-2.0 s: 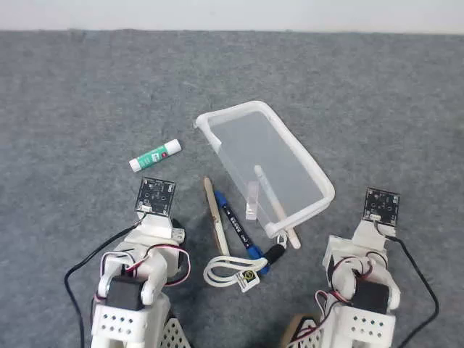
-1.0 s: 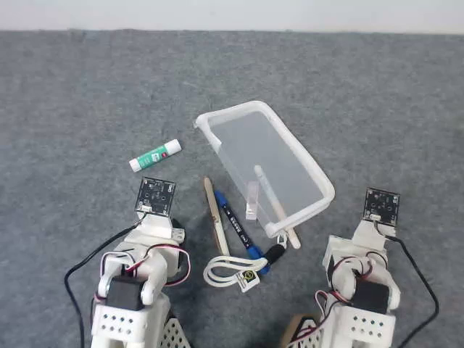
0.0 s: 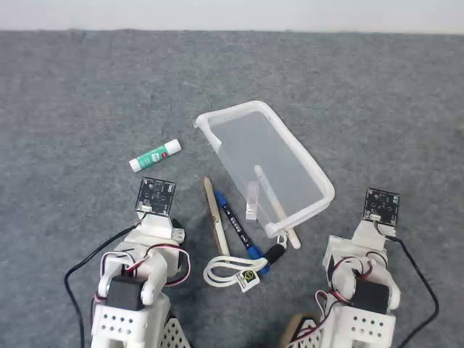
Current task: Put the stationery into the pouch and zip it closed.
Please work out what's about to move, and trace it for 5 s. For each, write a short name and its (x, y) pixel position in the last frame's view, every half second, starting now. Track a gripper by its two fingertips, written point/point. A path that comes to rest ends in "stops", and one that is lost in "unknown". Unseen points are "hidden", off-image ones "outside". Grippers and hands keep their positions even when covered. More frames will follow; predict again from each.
translucent white zipper pouch: (265, 167) (265, 167) (265, 167) (265, 167) (265, 167) (265, 167) (265, 167) (262, 166) (257, 163) (252, 161) (249, 157)
left gripper: (167, 217)/(173, 218) (164, 212)/(171, 213) (136, 195)/(142, 195) (136, 194)/(141, 194) (136, 194)/(141, 194) (136, 194)/(141, 194) (136, 194)/(141, 194) (136, 194)/(142, 194) (136, 194)/(142, 194) (136, 194)/(150, 195) (133, 190)/(171, 191)
right gripper: (349, 242)/(356, 243) (349, 242)/(356, 243) (349, 242)/(356, 243) (352, 214)/(360, 212) (312, 217)/(319, 212) (273, 241)/(289, 233) (269, 251)/(288, 240) (266, 256)/(285, 245) (265, 253)/(279, 246) (261, 246)/(270, 240) (247, 220)/(255, 213)

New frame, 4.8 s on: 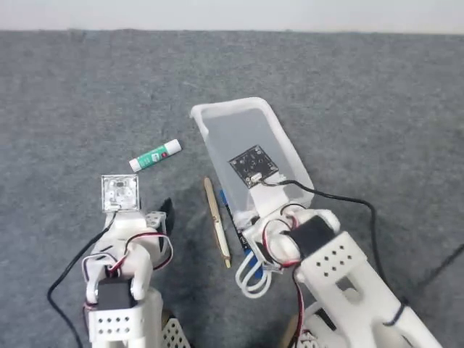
translucent white zipper pouch: (252, 159) (245, 152) (242, 147) (242, 146) (244, 149) (245, 150) (243, 149) (243, 149) (244, 150) (237, 151) (223, 150)
left gripper: (137, 194)/(170, 198) (128, 184)/(172, 181) (160, 183)/(202, 191) (175, 184)/(215, 194) (170, 182)/(209, 190) (176, 185)/(215, 194) (181, 188)/(220, 197) (184, 184)/(221, 195) (184, 185)/(222, 196) (184, 184)/(203, 190) (170, 181)/(179, 183)
right gripper: (253, 231)/(262, 224) (238, 204)/(246, 197) (230, 191)/(238, 184) (229, 189)/(237, 182) (224, 202)/(232, 195) (224, 204)/(232, 196) (224, 204)/(232, 197) (225, 204)/(233, 197) (227, 206)/(235, 198) (227, 205)/(235, 198) (246, 194)/(254, 187)

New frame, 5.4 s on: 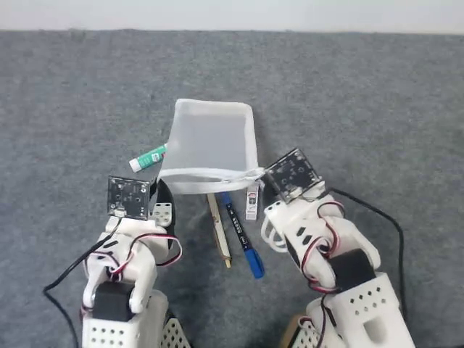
translucent white zipper pouch: (212, 149) (218, 150) (217, 156) (211, 168) (200, 169) (186, 166) stops
pastel pink and blue pen: (277, 207) hidden hidden (277, 207) (277, 207) (276, 207) (276, 207) (276, 207) (276, 208) (279, 211) (286, 221)
small translucent pencil lead case: (252, 200) (252, 200) (252, 200) hidden (252, 200) (252, 200) (252, 200) (252, 200) (253, 201) (258, 202) (262, 205)
left gripper: (156, 178)/(161, 178) (151, 176)/(186, 181) (151, 176)/(184, 179) (151, 178)/(168, 180) (144, 178)/(151, 179) (133, 176)/(140, 178) stops
right gripper: (264, 182)/(272, 175) (261, 190)/(269, 183) (250, 199)/(259, 193) (249, 208)/(263, 195) (250, 206)/(274, 186) (249, 194)/(276, 178) (255, 189)/(280, 177) (257, 191)/(281, 179) (257, 191)/(281, 181) (263, 192)/(280, 184) (270, 198)/(281, 193)

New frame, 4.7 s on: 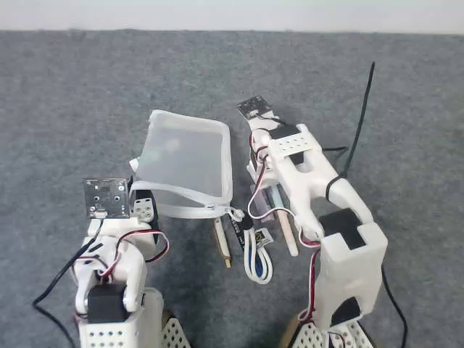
translucent white zipper pouch: (186, 166) (186, 166) (179, 163) (175, 153) (177, 137) (166, 123) (162, 120) stops
pastel pink and blue pen: (281, 213) (289, 226) (297, 236) (299, 232) (296, 215) (290, 192) (254, 166) (222, 128) (200, 113) (180, 105) (164, 99)
left gripper: (132, 175)/(139, 177) (132, 175)/(139, 177) (125, 169)/(133, 170) (118, 150)/(127, 151) (119, 123)/(127, 124) (120, 114)/(127, 116) (118, 111)/(125, 113) stops
right gripper: (268, 192)/(279, 187) (271, 201)/(282, 197) (279, 211)/(289, 207) (287, 209)/(297, 206) (287, 190)/(299, 188) (282, 160)/(295, 156) (245, 139)/(260, 133) (217, 104)/(237, 98) (194, 90)/(214, 83) (172, 81)/(189, 75) (154, 75)/(170, 69)

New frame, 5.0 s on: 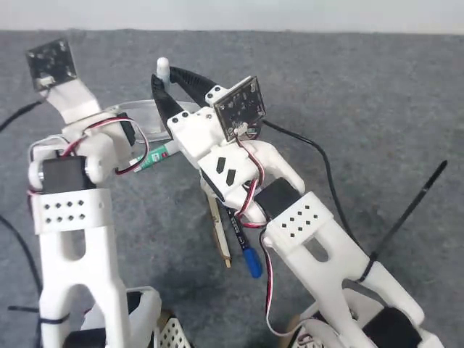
translucent white zipper pouch: (161, 121) (161, 121) (152, 122) (108, 125) (63, 128) (46, 130) (47, 131) (47, 131) (49, 133) (50, 135) (67, 130)
pastel pink and blue pen: (164, 99) (147, 130) (139, 131) (95, 135) (52, 138) (35, 140) (35, 140) (36, 141) (38, 142) (38, 142) (54, 135)
green and white glue stick: (155, 155) (155, 155) (155, 155) (155, 155) (155, 155) (157, 155) (160, 155) (162, 154) (167, 156) (172, 159) (185, 162)
left gripper: (117, 111)/(125, 112) (117, 111)/(125, 112) (108, 113)/(115, 114) (63, 121)/(69, 122) (18, 130)/(23, 130) (0, 134)/(5, 133) (0, 134)/(6, 133) (0, 134)/(6, 133) (1, 136)/(7, 135) (1, 136)/(7, 136) (17, 130)/(24, 129)
right gripper: (154, 75)/(170, 69) (154, 110)/(178, 90) (171, 120)/(197, 99) (175, 135)/(202, 121) (180, 150)/(208, 142) (173, 154)/(202, 152) (160, 151)/(188, 154) (155, 149)/(181, 154) (160, 150)/(179, 154) (165, 153)/(180, 155) (178, 156)/(193, 156)

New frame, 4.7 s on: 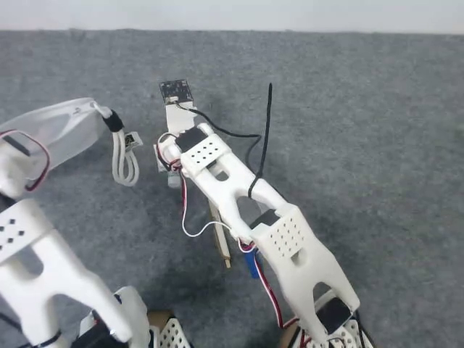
translucent white zipper pouch: (51, 135) (77, 126) (103, 117) (124, 119) (142, 123) (153, 126) stops
pastel pink and blue pen: (38, 142) (65, 131) (92, 120) (113, 119) (132, 121) (144, 122) stops
green and white glue stick: (174, 160) (192, 163) (211, 165) (228, 164) (246, 163) (251, 146) (230, 114) (180, 102) (162, 93) (155, 91) (151, 91)
left gripper: (1, 136)/(7, 136) (28, 125)/(35, 124) (56, 114)/(63, 113) (77, 111)/(84, 111) (96, 111)/(103, 111) (108, 110)/(115, 111) stops
right gripper: (167, 155)/(181, 155) (185, 156)/(200, 156) (203, 158)/(219, 157) (220, 157)/(237, 157) (237, 156)/(255, 156) (242, 141)/(262, 140) (220, 112)/(241, 106) (169, 104)/(190, 91) (150, 96)/(171, 82) (144, 94)/(163, 81) (142, 98)/(163, 82)

